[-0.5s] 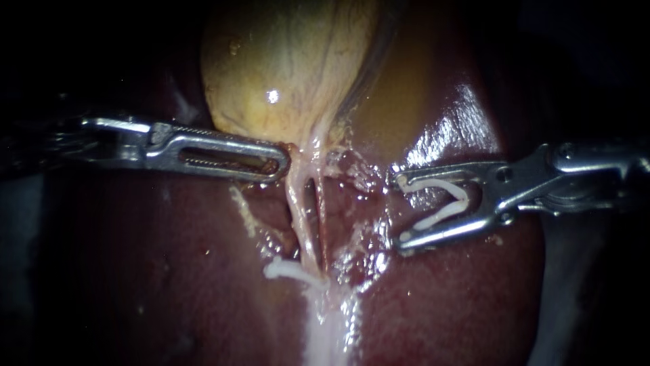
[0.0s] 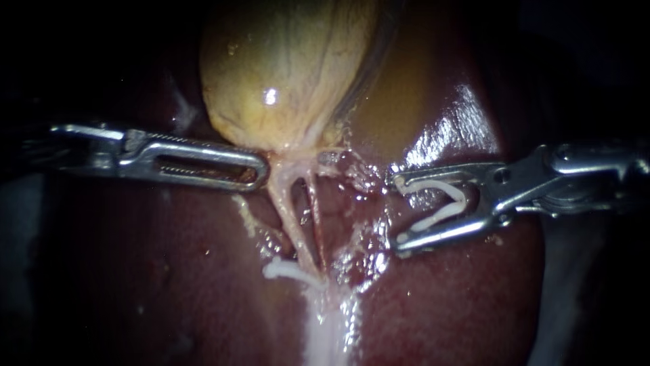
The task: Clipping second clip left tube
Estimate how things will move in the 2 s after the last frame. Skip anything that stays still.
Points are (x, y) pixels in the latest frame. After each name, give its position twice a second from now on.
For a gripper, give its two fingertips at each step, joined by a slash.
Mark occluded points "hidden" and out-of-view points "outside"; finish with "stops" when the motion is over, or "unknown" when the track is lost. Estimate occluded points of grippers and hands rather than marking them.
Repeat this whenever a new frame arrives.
white surgical clip: (433, 207) (428, 208) (376, 217) (322, 237) (292, 259)
right gripper: (389, 178)/(392, 249) (385, 180)/(387, 249) (338, 192)/(332, 257) (291, 210)/(279, 273) (261, 235)/(253, 295)

